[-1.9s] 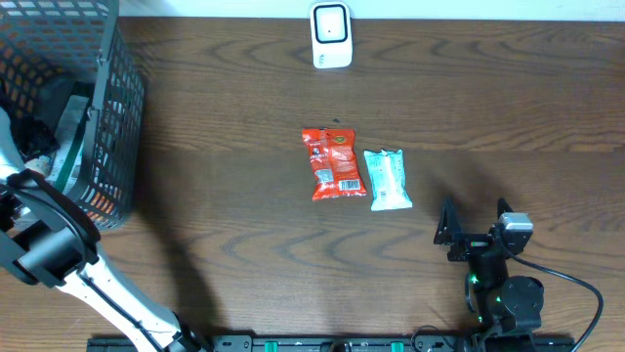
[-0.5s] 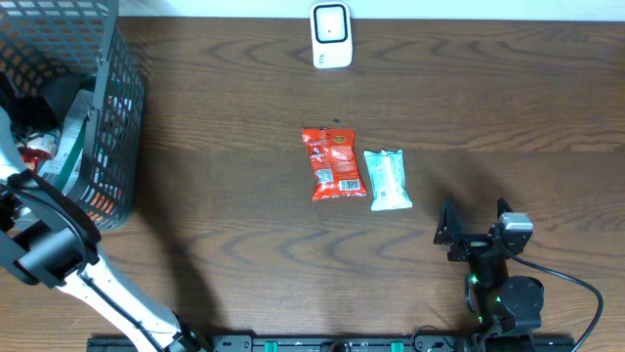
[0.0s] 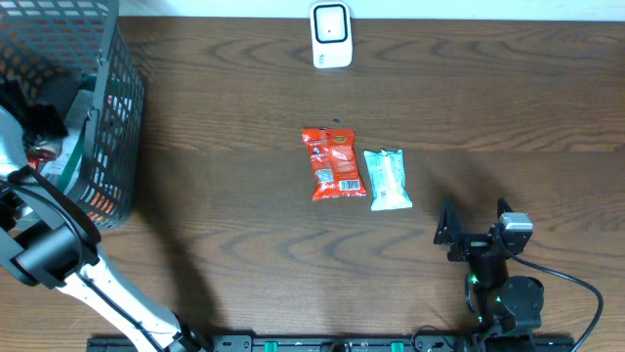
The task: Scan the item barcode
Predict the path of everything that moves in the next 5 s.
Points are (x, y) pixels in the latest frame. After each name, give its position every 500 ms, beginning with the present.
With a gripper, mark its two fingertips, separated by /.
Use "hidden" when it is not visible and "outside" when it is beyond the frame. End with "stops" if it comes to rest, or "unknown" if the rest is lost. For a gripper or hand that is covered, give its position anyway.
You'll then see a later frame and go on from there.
small jar with green lid: (46, 138) (49, 137) hidden hidden (240, 176) (261, 187) (275, 197) stops
robot's left gripper: (23, 144)/(60, 130) (30, 146)/(59, 136) outside/(21, 103) outside/(17, 55) (177, 141)/(212, 133) (255, 186)/(284, 185) (254, 184)/(295, 184) (256, 183)/(299, 184) (252, 182)/(296, 183) (214, 122)/(264, 121) outside/(45, 54)

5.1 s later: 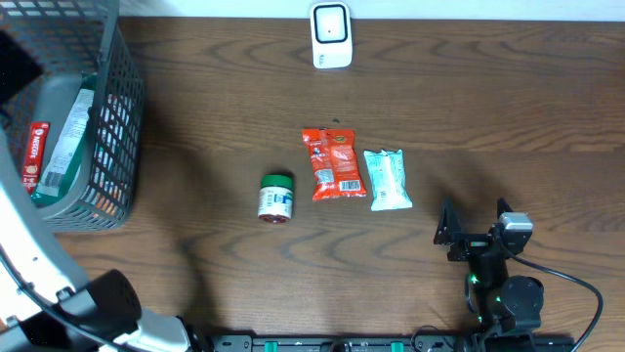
large green and white pouch: (66, 140) (66, 140) (66, 140) (66, 142) (66, 143) (66, 142) (66, 142) (66, 142) (42, 125) (2, 98) (73, 88)
small orange packet: (100, 203) (100, 203) (100, 203) (100, 203) (100, 203) (100, 203) (102, 200) (107, 195) stops
robot's left gripper: outside/(20, 66) (24, 166)/(67, 135) (47, 156)/(88, 131) (62, 159)/(103, 141) (84, 150)/(94, 145) (63, 154)/(100, 139) (81, 145)/(118, 134) (82, 146)/(105, 139) (81, 143)/(83, 142) outside (70, 93)/(74, 92)

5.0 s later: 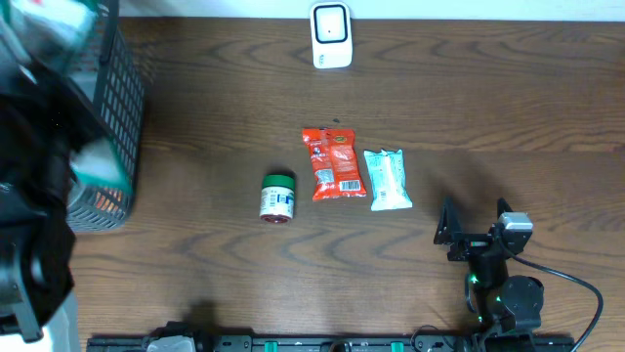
large green and white pouch: (73, 88) (215, 156) (232, 167) (221, 181) (212, 187) stops
robot's left gripper: (70, 93)/(74, 92) (209, 149)/(212, 148) (231, 160)/(233, 159) (222, 165)/(255, 157) (112, 80)/(153, 61) (10, 162)/(43, 130) (62, 195)/(98, 168) (85, 202)/(121, 176) (90, 196)/(126, 170) (91, 188)/(125, 161) (108, 189)/(127, 173)

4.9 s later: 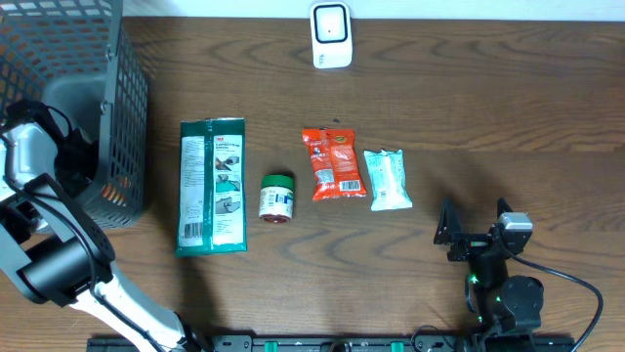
small orange packet: (114, 186) (84, 174) (23, 117) (146, 138) (283, 177) (323, 214) stops
robot's left gripper: (106, 191)/(130, 172) (88, 172)/(97, 164) (0, 100)/(8, 93) (123, 113)/(133, 109) (296, 160)/(304, 161) (304, 173)/(343, 180) (182, 73)/(234, 69) outside/(29, 84) (16, 151)/(43, 142) (43, 163)/(69, 157) (34, 161)/(64, 155)

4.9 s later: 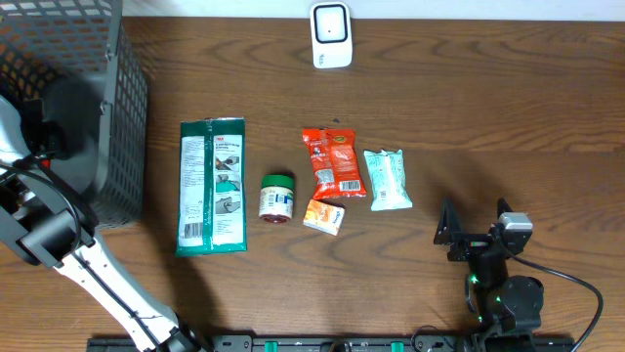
red Nescafe stick sachet: (42, 161) (40, 160) (29, 139) (40, 120) (143, 110) (258, 189) stops
robot's left gripper: (35, 163)/(64, 157) (35, 160)/(66, 154) (61, 155)/(63, 154) (5, 102)/(7, 101) (149, 110)/(151, 109) (220, 159)/(251, 155) (216, 162)/(255, 155) stops
robot's right gripper: (448, 199)/(497, 201) (448, 199)/(497, 201) (448, 199)/(497, 201) (448, 199)/(497, 201) (448, 199)/(497, 201) (448, 199)/(497, 201) (448, 199)/(497, 201) (450, 198)/(500, 201) (433, 208)/(479, 204) (449, 175)/(503, 178) (439, 142)/(456, 144)

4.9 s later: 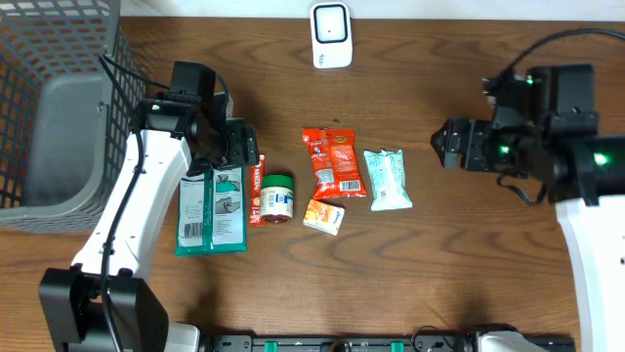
light teal wipes pack: (388, 180) (388, 180) (388, 180) (388, 180) (387, 180) (395, 170) (406, 152) (433, 125) (405, 74) hidden hidden
robot's right gripper: (435, 140)/(473, 144) (403, 156)/(429, 157) (393, 171)/(416, 172) (390, 168)/(411, 168) (385, 173)/(396, 173) (400, 159)/(400, 159) (411, 143)/(411, 143) (438, 114)/(438, 114) (407, 63)/(407, 63) (346, 29)/(346, 29) outside

